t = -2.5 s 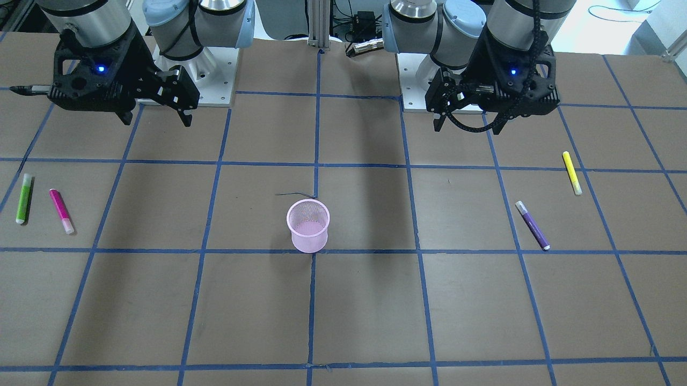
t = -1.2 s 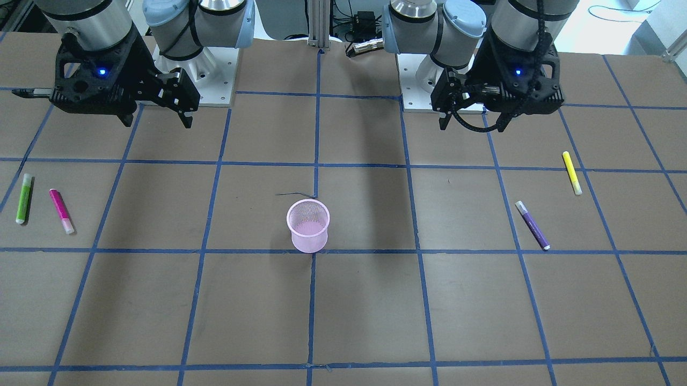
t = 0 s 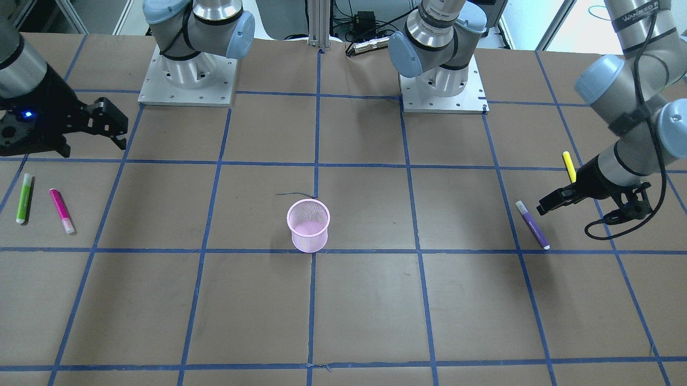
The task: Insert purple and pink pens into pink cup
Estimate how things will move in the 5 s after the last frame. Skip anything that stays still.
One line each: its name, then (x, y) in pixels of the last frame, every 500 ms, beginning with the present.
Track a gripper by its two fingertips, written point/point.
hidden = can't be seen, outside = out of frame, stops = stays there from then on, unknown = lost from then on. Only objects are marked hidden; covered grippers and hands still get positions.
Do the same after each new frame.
pink pen: (62, 211) (62, 211) (62, 211) (62, 211) (62, 211) (62, 211) (61, 211) (53, 210) (66, 211) (133, 216) (196, 217)
purple pen: (532, 225) (532, 225) (532, 225) (532, 225) (532, 225) (532, 225) (531, 224) (527, 220) (523, 217) (519, 216) (516, 215)
robot's left gripper: (570, 200)/(540, 211) (566, 220)/(536, 230) (562, 230)/(534, 241) (556, 232)/(533, 242) (552, 236)/(533, 244) (542, 241)/(537, 243) (542, 241)/(537, 243) (535, 238)/(529, 240) (532, 234)/(527, 236) (530, 232)/(524, 234) (525, 233)/(519, 235)
robot's right gripper: (123, 147)/(71, 154) (69, 161)/(21, 177) (63, 172)/(21, 190) (62, 181)/(23, 201) (65, 187)/(28, 208) (74, 191)/(44, 208) (62, 197)/(54, 201) (42, 188)/(33, 192) (52, 202)/(43, 208) (114, 206)/(105, 212) (178, 206)/(173, 214)

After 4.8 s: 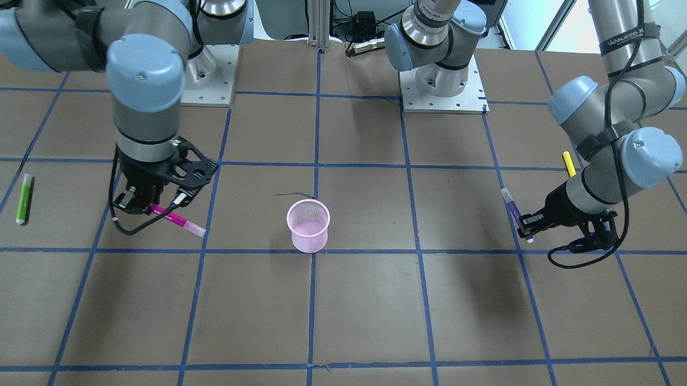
pink pen: (177, 220) (232, 213) (283, 207) (290, 212) (298, 217) (305, 222) stops
purple pen: (516, 214) (516, 215) (515, 216) (516, 216) (516, 216) (515, 215) (464, 211) (418, 208) (378, 206) (338, 205) (335, 215)
robot's left gripper: (526, 233)/(520, 234) (524, 234)/(518, 235) (524, 234)/(518, 235) (524, 234)/(518, 236) (524, 234)/(517, 236) (523, 234)/(517, 235) (491, 226)/(483, 227) (413, 223)/(405, 224) (351, 208)/(343, 210) (339, 214)/(331, 216) (344, 228)/(336, 231)
robot's right gripper: (153, 204)/(147, 211) (223, 200)/(221, 207) (266, 198)/(265, 205) (274, 194)/(273, 201) (277, 193)/(275, 207) (268, 189)/(258, 223) (175, 188)/(127, 218) (138, 146)/(78, 159) (178, 143)/(127, 147) (169, 147)/(117, 147) (167, 142)/(116, 136)

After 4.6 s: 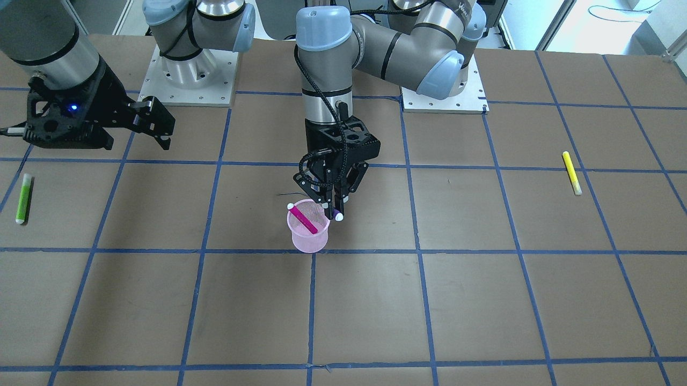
purple pen: (334, 205) (335, 216) (332, 219) (328, 221) (324, 222) (318, 224) (313, 225) stops
robot's left gripper: (339, 215)/(331, 218) (344, 228)/(336, 231) (334, 228)/(327, 231) (335, 232)/(327, 235) (335, 233)/(327, 236) (345, 226)/(316, 238) (348, 223)/(313, 237) (368, 225)/(327, 239) (448, 197)/(400, 206) (492, 162)/(440, 159) (499, 144)/(449, 137)
robot's right gripper: (167, 146)/(114, 146) (169, 141)/(117, 136) (170, 141)/(118, 135) (169, 141)/(117, 135) (168, 139)/(116, 133) (170, 135)/(118, 129) (177, 136)/(126, 129) (194, 137)/(141, 133) (190, 134)/(137, 130) stops

